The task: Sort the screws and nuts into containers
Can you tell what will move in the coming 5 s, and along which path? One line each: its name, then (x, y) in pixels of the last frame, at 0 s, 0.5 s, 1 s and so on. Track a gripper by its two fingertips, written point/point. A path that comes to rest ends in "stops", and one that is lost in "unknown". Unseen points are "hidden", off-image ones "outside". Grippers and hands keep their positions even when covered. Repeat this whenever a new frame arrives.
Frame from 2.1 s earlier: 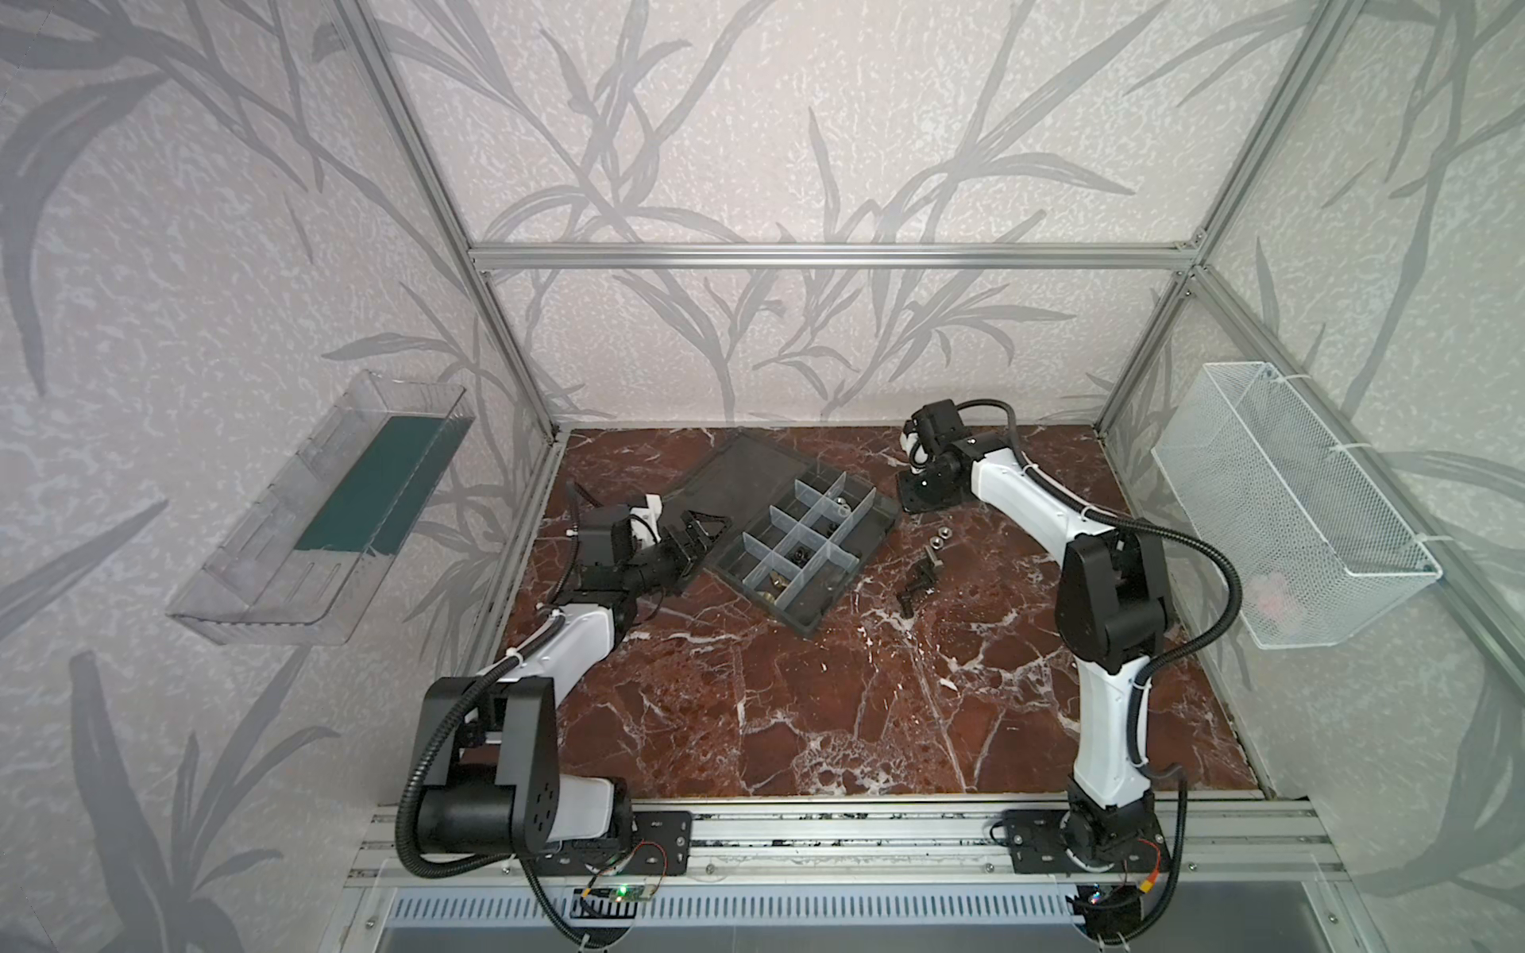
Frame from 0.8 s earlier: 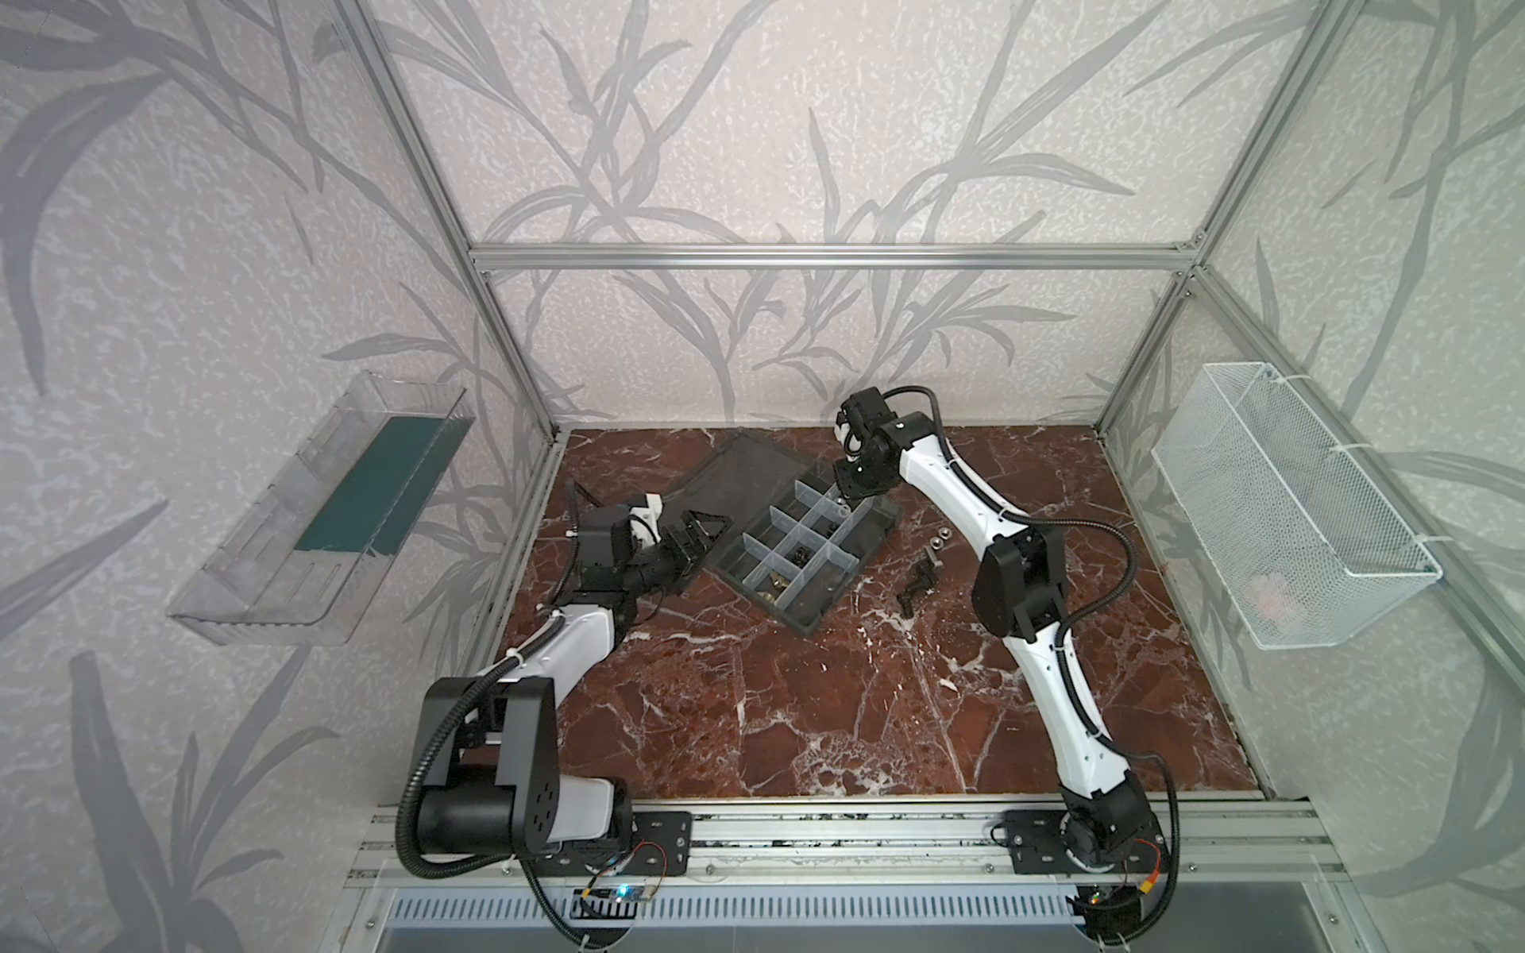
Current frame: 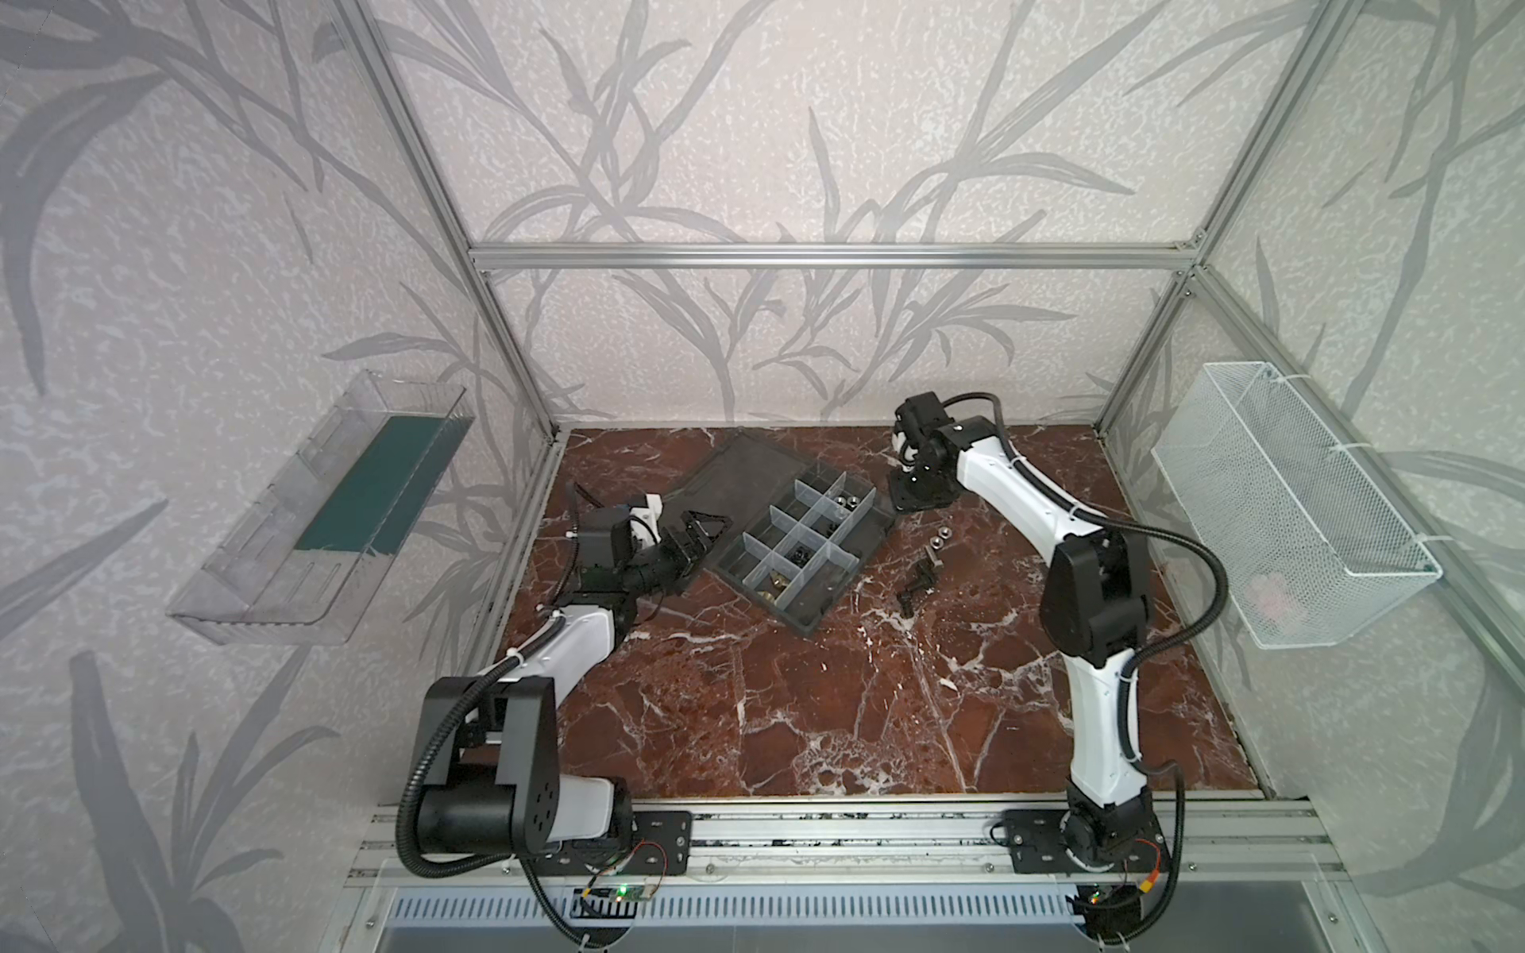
silver nut: (944, 534) (944, 534) (944, 534) (944, 534) (944, 534) (924, 513) (889, 487) (850, 494) hidden hidden (851, 500)
robot's right gripper: (896, 506)/(920, 502) (937, 529)/(962, 532) (929, 525)/(954, 531) (934, 529)/(957, 534) (938, 531)/(950, 533) (931, 531)/(942, 533) (867, 460)/(876, 460) (841, 480)/(850, 480) (839, 492)/(852, 491) (838, 486)/(858, 485) (919, 499)/(943, 499)

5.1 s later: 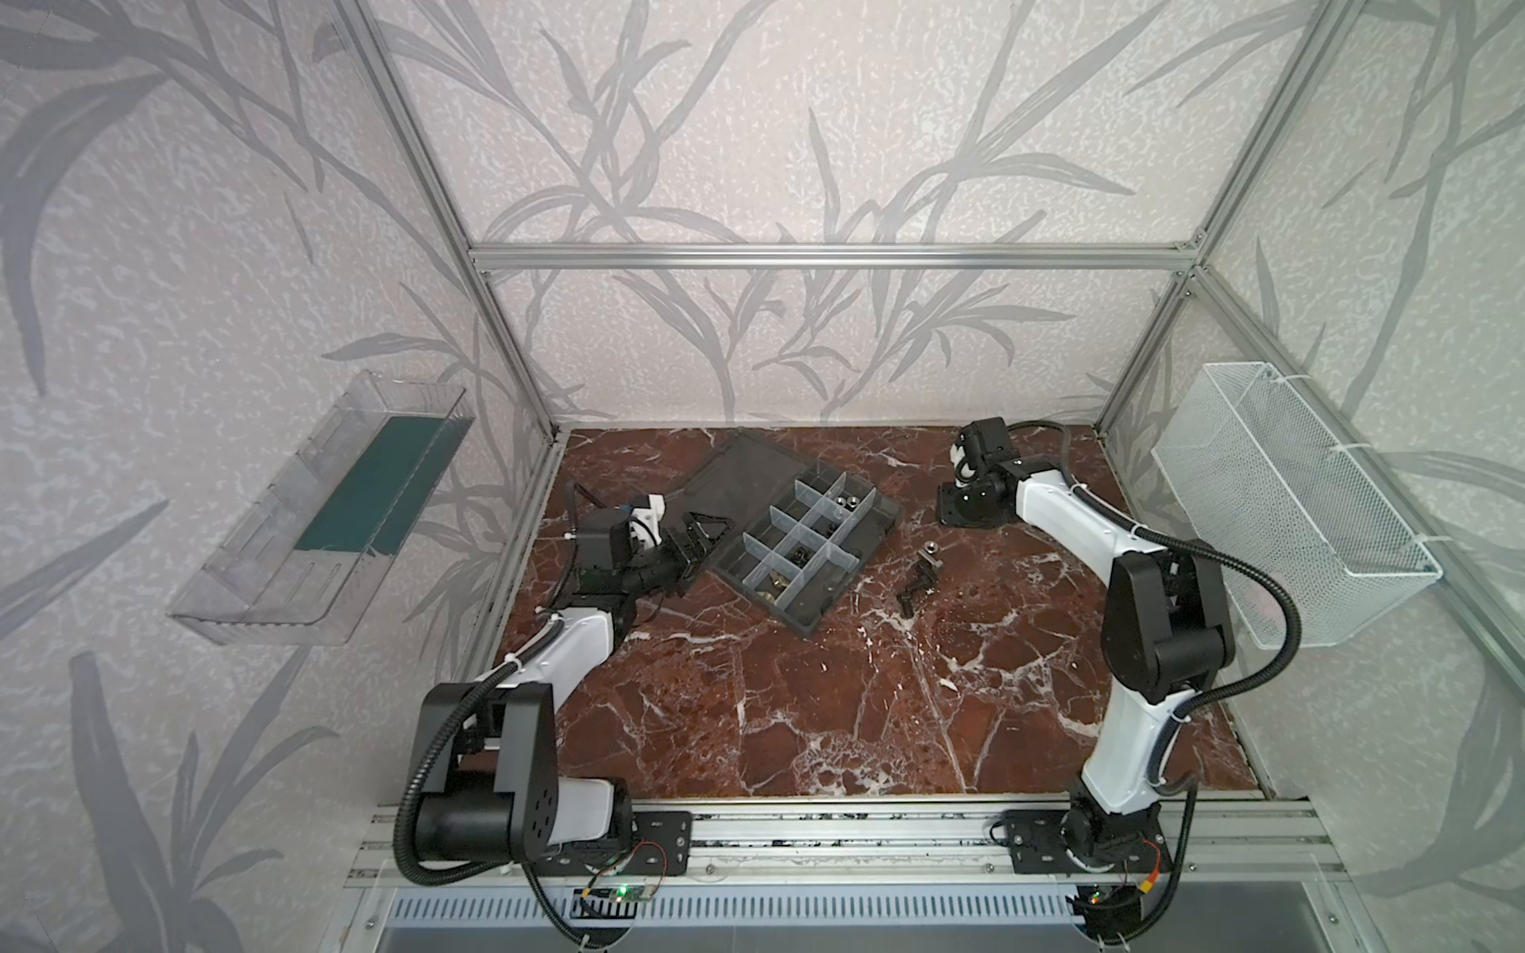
silver nut: (932, 546) (932, 546) (932, 546) hidden hidden (929, 544) (926, 543) (920, 527) (891, 497) (854, 492) (849, 498)
robot's right gripper: (934, 514)/(959, 515) (946, 551)/(971, 551) (945, 561)/(969, 560) (928, 557)/(952, 556) (917, 550)/(941, 549) (912, 543)/(934, 542) (916, 541)/(927, 540) (916, 539)/(926, 539) (892, 485)/(903, 484) (850, 478)/(860, 477) (846, 486)/(857, 484)

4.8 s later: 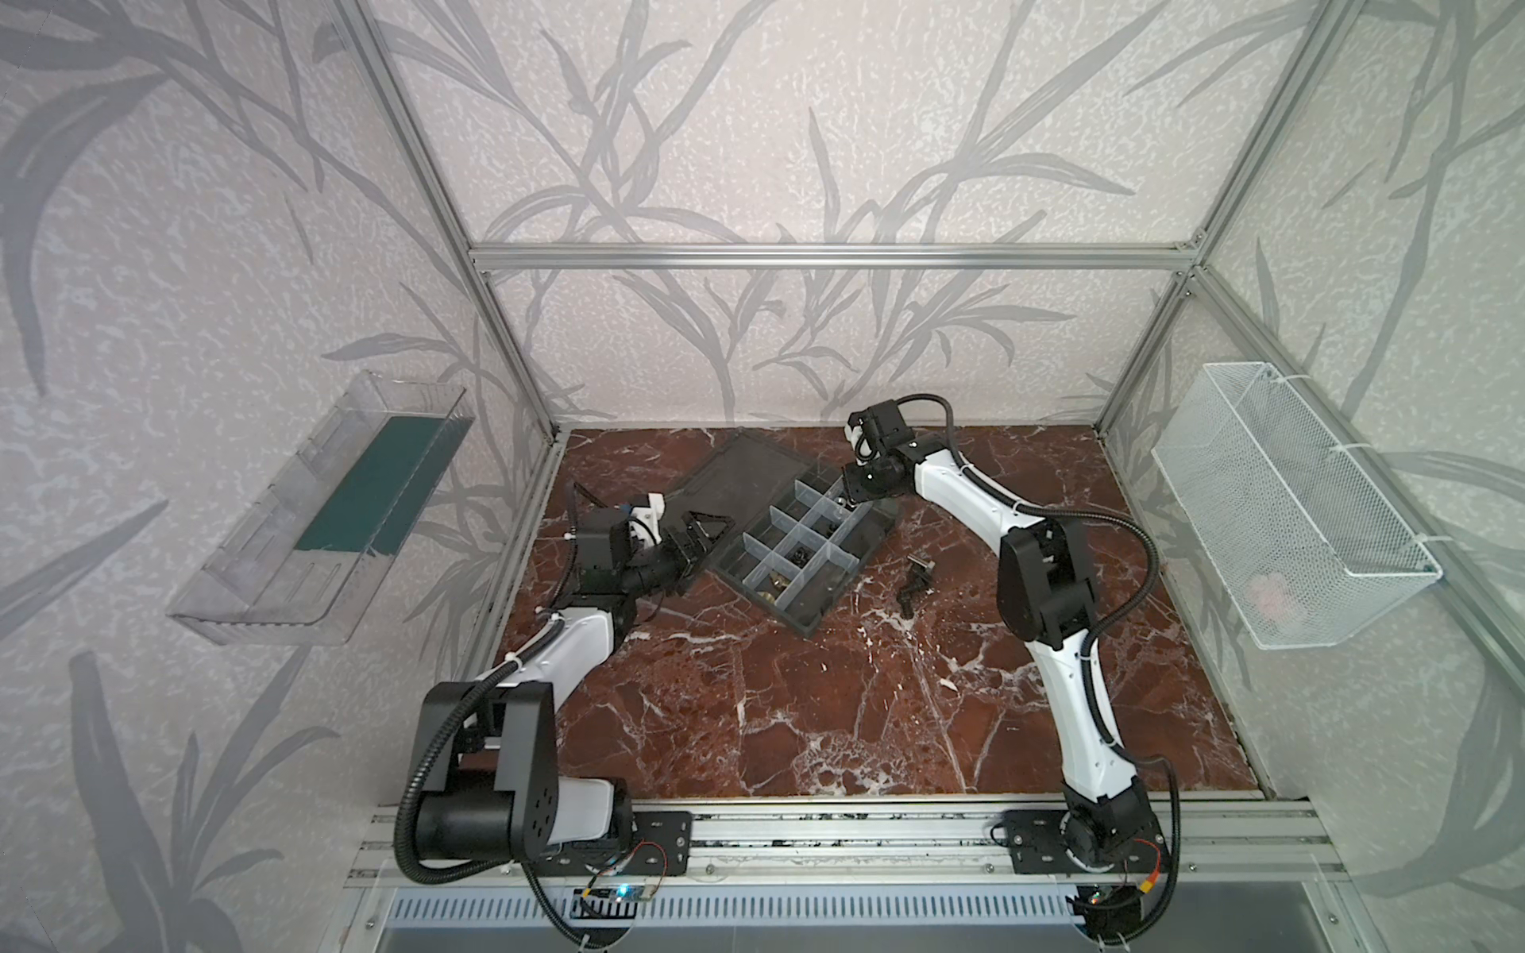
black screw: (906, 605) (906, 605) (906, 605) (906, 605) (906, 605) (906, 605) (906, 605) (872, 543) (830, 568) (823, 578) (820, 594)
robot's right gripper: (847, 488)/(857, 486) (841, 487)/(861, 483) (876, 494)/(902, 488) (914, 613)/(942, 610) (897, 612)/(924, 610) (889, 606)/(904, 604) (890, 607)/(903, 604) (853, 535)/(866, 532) (818, 564)/(830, 560) (818, 569)/(830, 564) (819, 567)/(843, 556)

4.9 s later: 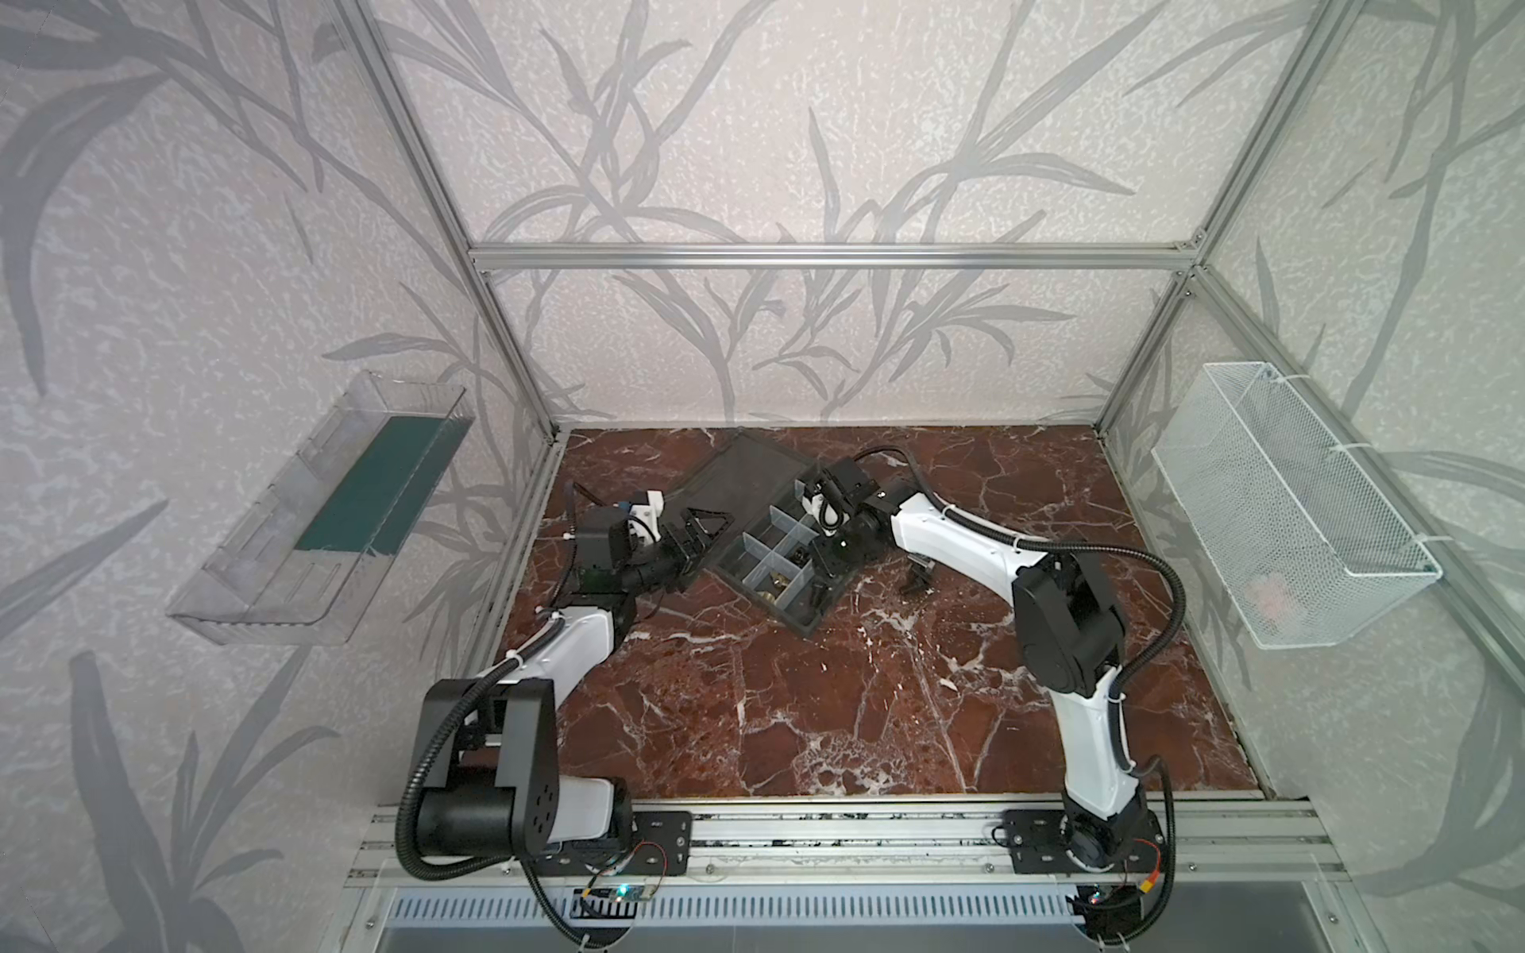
black screw: (913, 586) hidden hidden hidden (908, 588) (906, 588) (885, 554) (837, 565) (821, 573) (814, 588) (813, 592)
robot's right gripper: (815, 570)/(838, 559) (875, 564)/(902, 554) (911, 584)/(939, 580) (896, 592)/(922, 589) (889, 592)/(916, 586) (893, 592)/(912, 586) (870, 544)/(890, 539) (819, 561)/(837, 552) (812, 572)/(830, 562) (812, 573)/(836, 559) (877, 564)/(903, 552)

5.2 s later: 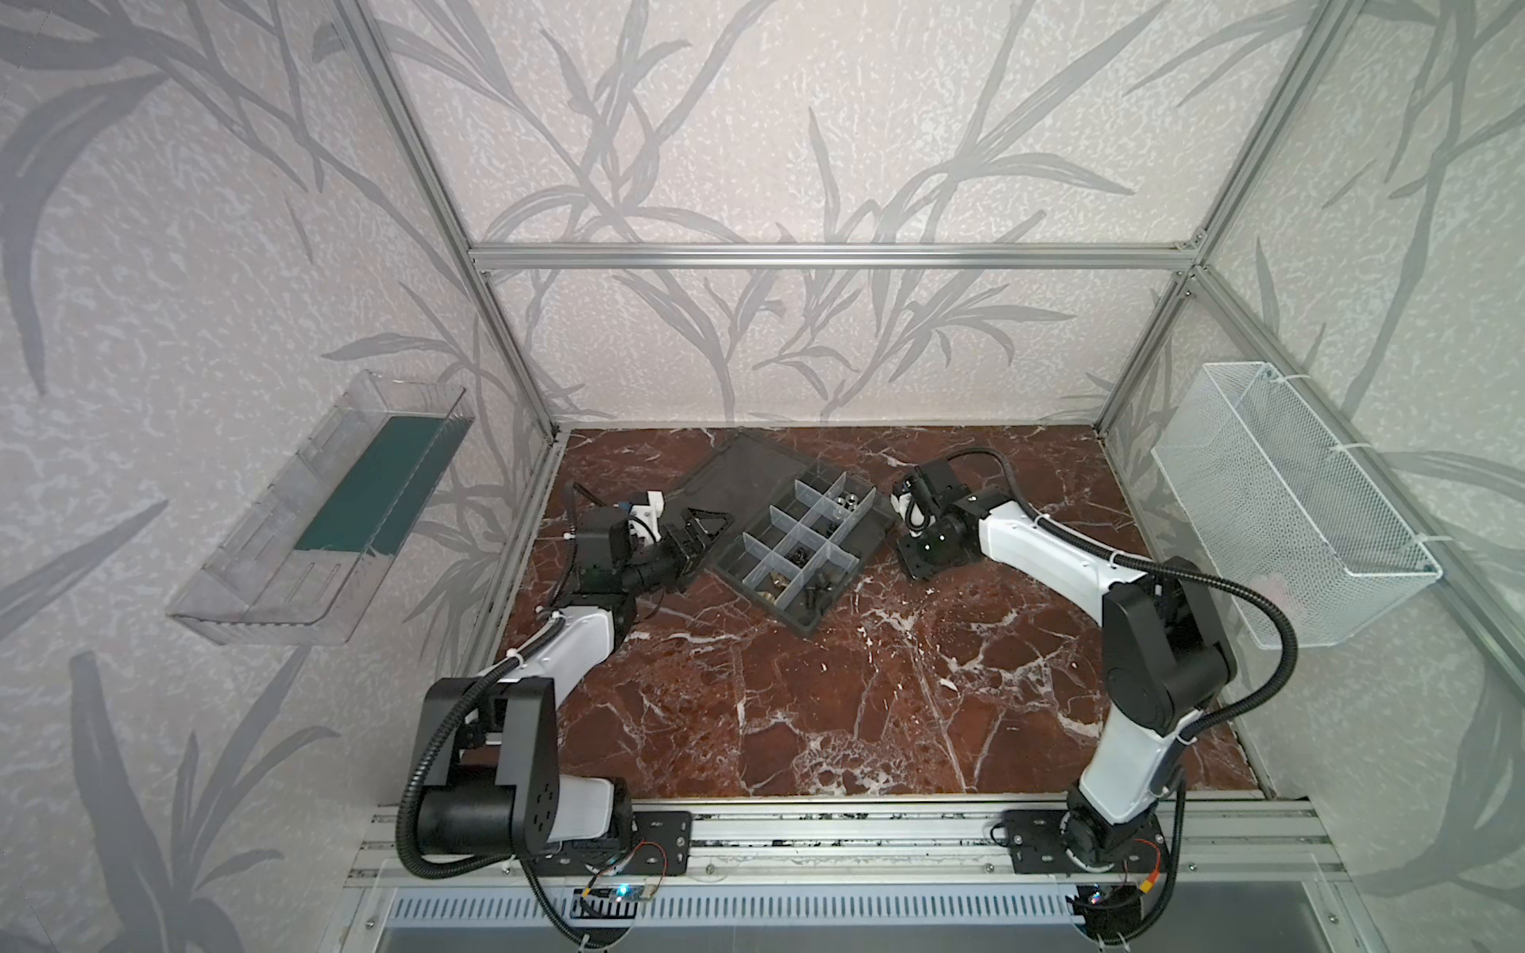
black screw: (920, 574) (920, 574) (918, 575) (914, 577) (910, 561) (885, 550) (847, 569) (833, 576) (826, 585) stops
robot's right gripper: (900, 568)/(926, 558) (901, 579)/(925, 569) (902, 579)/(924, 569) (905, 581)/(916, 576) (904, 567)/(909, 565) (872, 545)/(877, 543) (831, 571)/(836, 569) (831, 578)/(838, 574) (830, 576)/(847, 566) (912, 548)/(935, 540) (936, 569)/(956, 557)

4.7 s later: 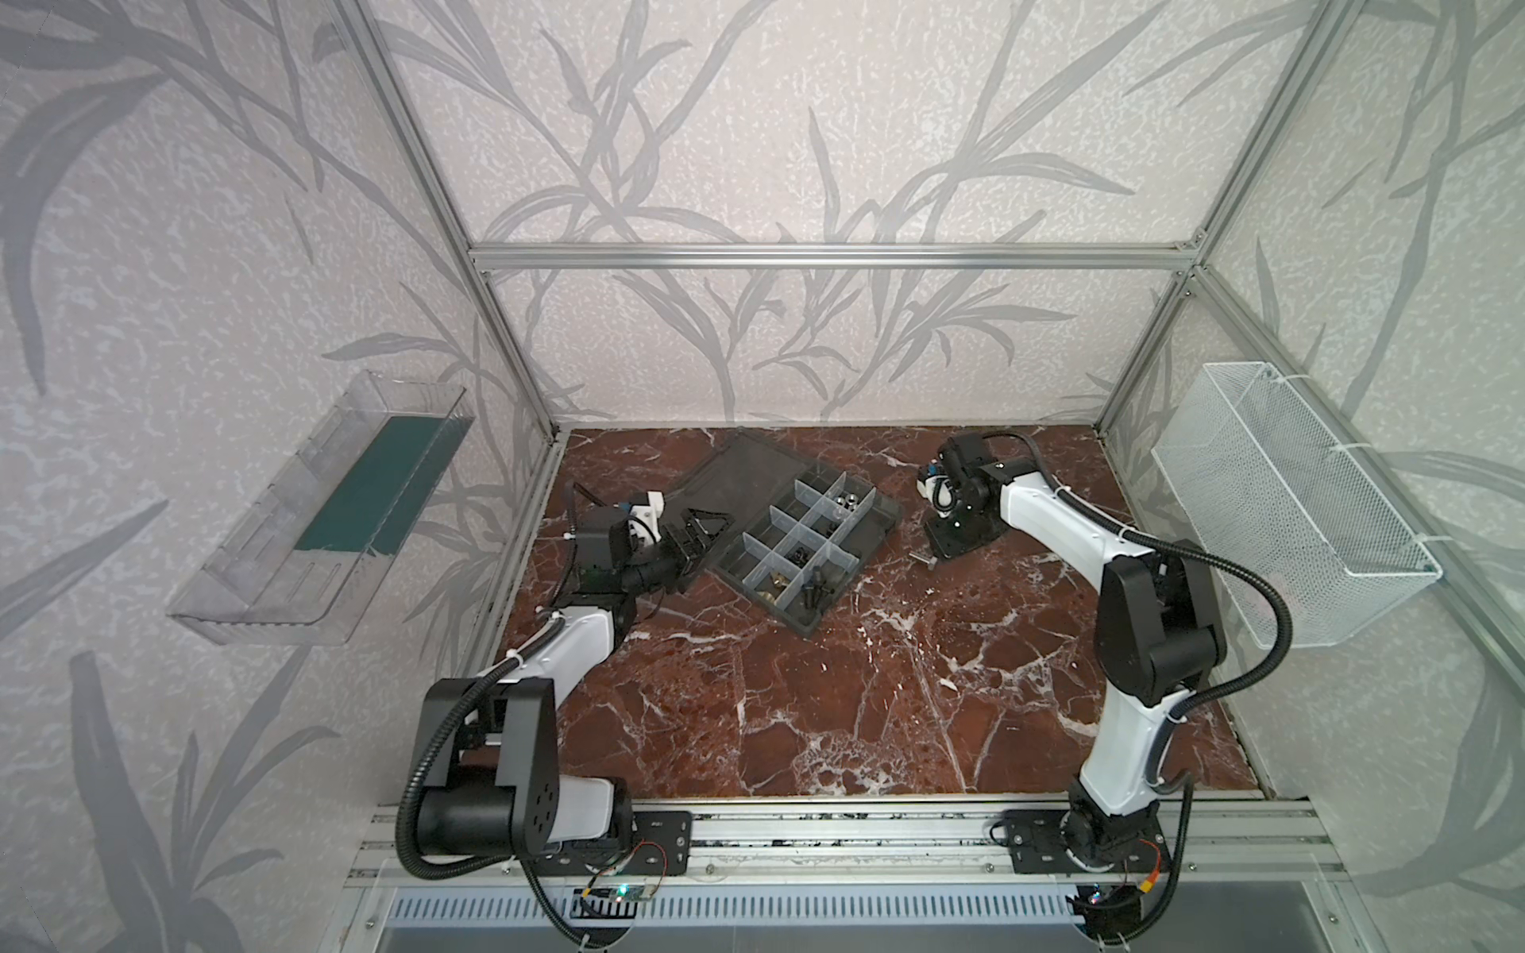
silver screw: (924, 560) (924, 560) (924, 560) (924, 560) (937, 550) (922, 524) (888, 518) (871, 524) (865, 528) stops
robot's right gripper: (933, 553)/(956, 543) (931, 568)/(950, 554) (922, 572)/(939, 559) (923, 569)/(934, 560) (932, 560)/(942, 553) (924, 513)/(934, 507) (878, 515)/(887, 507) (872, 535)/(880, 526) (867, 533)/(875, 524) (864, 537)/(878, 522) (901, 508)/(922, 493)

